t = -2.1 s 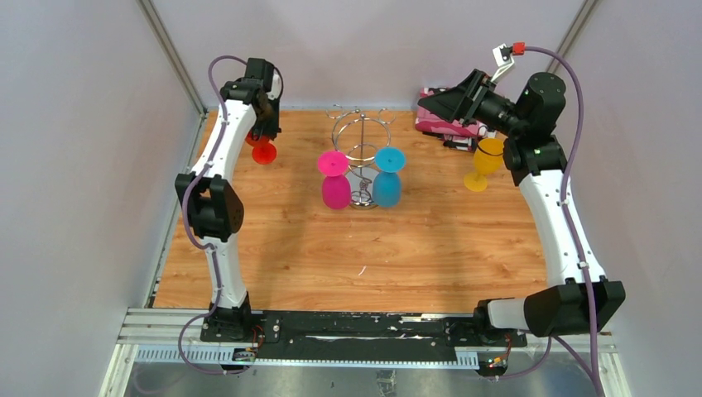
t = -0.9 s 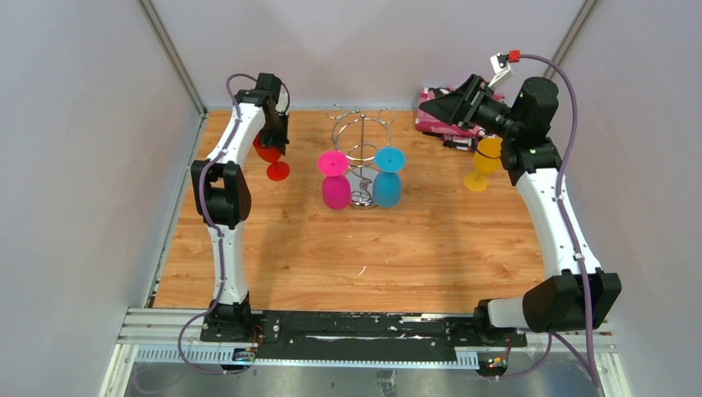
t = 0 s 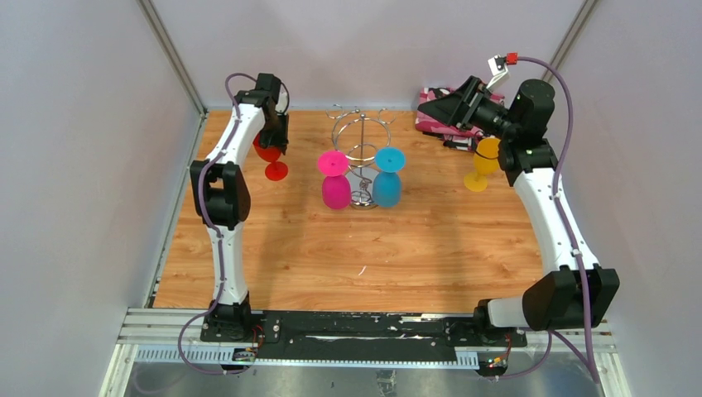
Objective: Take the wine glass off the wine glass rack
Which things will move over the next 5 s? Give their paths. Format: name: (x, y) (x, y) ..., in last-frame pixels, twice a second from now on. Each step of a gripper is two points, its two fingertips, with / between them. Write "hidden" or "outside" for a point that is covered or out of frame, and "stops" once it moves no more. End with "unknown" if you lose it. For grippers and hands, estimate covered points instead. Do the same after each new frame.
robot's left gripper: (276, 153)/(284, 153) (268, 135)/(278, 135) (276, 98)/(288, 99) (303, 124)/(314, 129) stops
robot's right gripper: (420, 106)/(430, 110) (419, 106)/(429, 110) (417, 121)/(427, 126) (415, 146)/(423, 151) (400, 157)/(406, 161) (399, 157)/(403, 160) (399, 155)/(399, 156) (398, 158)/(398, 158) (401, 157)/(401, 157) (404, 159)/(404, 159) (408, 159)/(408, 159)

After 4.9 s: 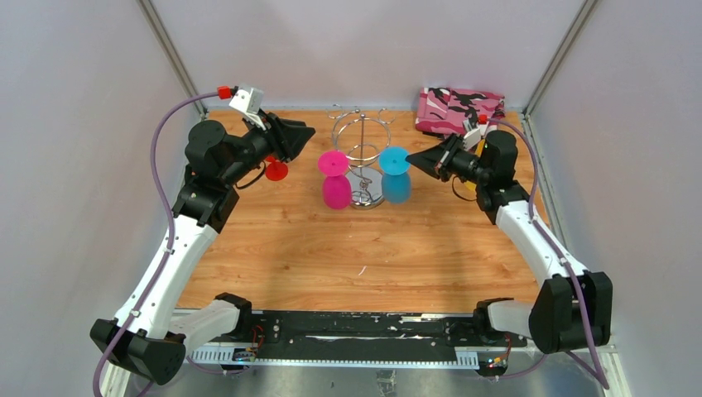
blue wine glass: (396, 178) (412, 174) (412, 127) (409, 92) (400, 84) (395, 80) (389, 77) (374, 79) (346, 90) (330, 97) (319, 103)
robot's left gripper: (304, 124)/(314, 128) (307, 124)/(316, 128) (318, 120)/(328, 123) (336, 97)/(341, 106) (340, 100)/(335, 114) (337, 92)/(332, 106) (337, 85)/(332, 97) (336, 84)/(330, 97) (329, 91)/(323, 107) (317, 112)/(314, 121) (314, 120)/(313, 122)
robot's right gripper: (407, 158)/(407, 158) (423, 158)/(423, 158) (443, 118)/(443, 118) (431, 86)/(431, 86) (437, 83)/(437, 83) (439, 71)/(439, 71) (450, 76)/(449, 76) (424, 77)/(423, 77) (401, 80)/(401, 80) (384, 86)/(384, 86) (377, 86)/(376, 86)

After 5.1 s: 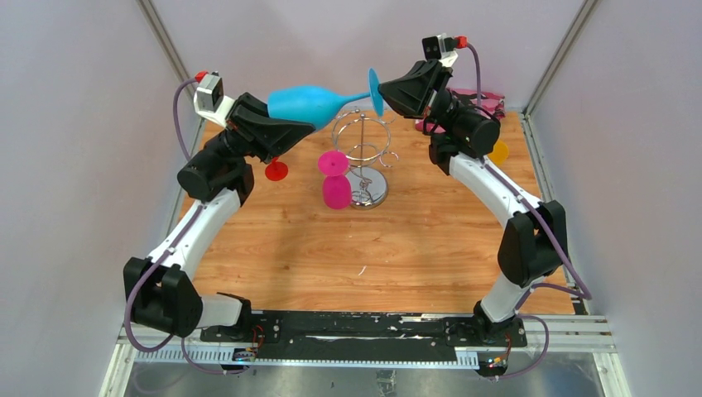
blue wine glass: (317, 104) (273, 94) (221, 82) (172, 82) (163, 119) (203, 154) (212, 157) (217, 159) (222, 160) stops
robot's left gripper: (314, 120)/(313, 122) (306, 118)/(305, 121) (283, 95)/(284, 97) (190, 87)/(193, 85) (189, 127)/(192, 125) (214, 155)/(216, 154) (225, 157)/(227, 156) (227, 157)/(229, 156) (224, 157)/(232, 153) (217, 152)/(226, 147) (218, 121)/(230, 116)
robot's right gripper: (377, 86)/(376, 86) (385, 87)/(366, 89) (407, 85)/(388, 87) (424, 88)/(414, 88) (426, 101)/(434, 96) (422, 108)/(433, 104) (424, 108)/(435, 104) (424, 107)/(435, 105) (423, 108)/(434, 106) stops

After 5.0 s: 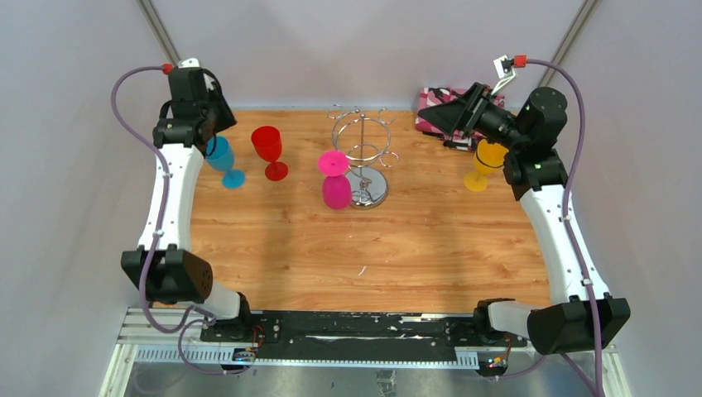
pink wine glass: (336, 182) (336, 182) (336, 182) (336, 182) (336, 182) (333, 176) (332, 177) (333, 176) (319, 176) (297, 160) (314, 126)
robot's left gripper: (219, 120)/(231, 115) (296, 132)/(304, 128) (312, 159)/(318, 152) (315, 165)/(321, 158) (320, 168)/(325, 163) (323, 164)/(324, 163) (327, 162)/(328, 161) (326, 160)/(327, 160) (309, 159)/(309, 158) (287, 144)/(288, 143) (301, 121)/(302, 121)

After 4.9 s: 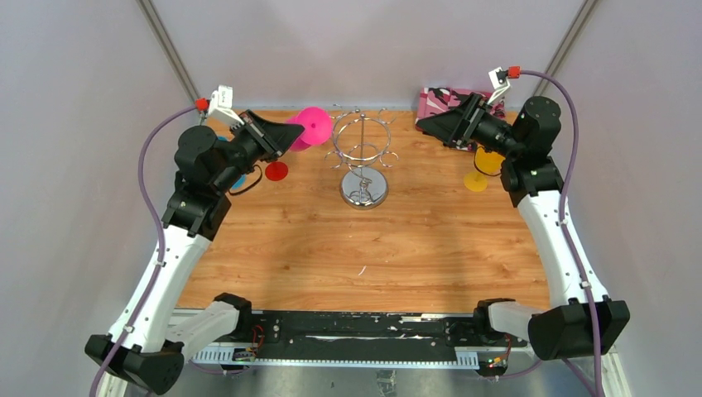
pink wine glass: (308, 129) (355, 98) (405, 100) (424, 117) (415, 119) (406, 113) (405, 111) (405, 109) (411, 109) stops
robot's left gripper: (301, 125)/(301, 125) (352, 103)/(352, 103) (383, 112)/(383, 112) (381, 134)/(381, 135) (366, 134)/(366, 135) (361, 131)/(360, 132) (360, 131)/(359, 132) (353, 121)/(353, 122) (355, 107)/(354, 108) stops
robot's right gripper: (418, 121)/(428, 122) (432, 117)/(442, 119) (468, 110)/(477, 116) (479, 104)/(485, 105) (480, 89)/(473, 90) (455, 100)/(445, 90) (435, 105)/(423, 94) (425, 118)/(412, 103) (428, 124)/(417, 109) (423, 118)/(416, 110) (417, 116)/(416, 115)

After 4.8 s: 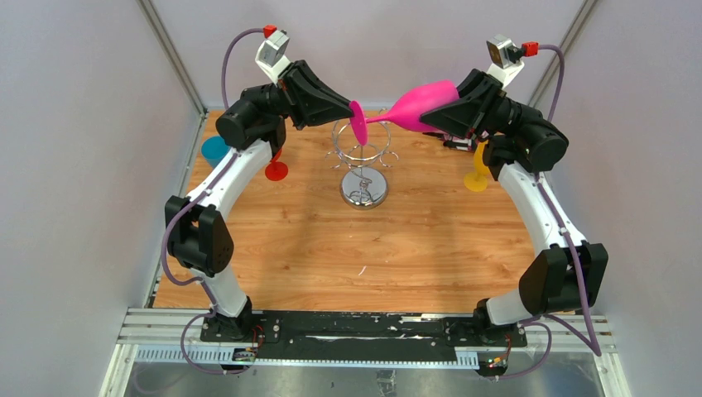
pink wine glass: (414, 110) (414, 112) (422, 113) (442, 113) (454, 122) (446, 137) (437, 142) (432, 151) (431, 156) stops
robot's left gripper: (354, 107)/(354, 108) (353, 101)/(349, 107) (340, 86)/(340, 87) (320, 59)/(320, 59) (274, 118)/(274, 118) (261, 123)/(262, 123) (262, 128)/(263, 128) stops
robot's right gripper: (420, 116)/(417, 112) (416, 117)/(416, 117) (417, 122)/(417, 122) (444, 111)/(444, 111) (443, 129)/(444, 129) (432, 133)/(432, 133) (424, 139)/(424, 139) (420, 147)/(420, 147) (419, 155)/(419, 155) stops

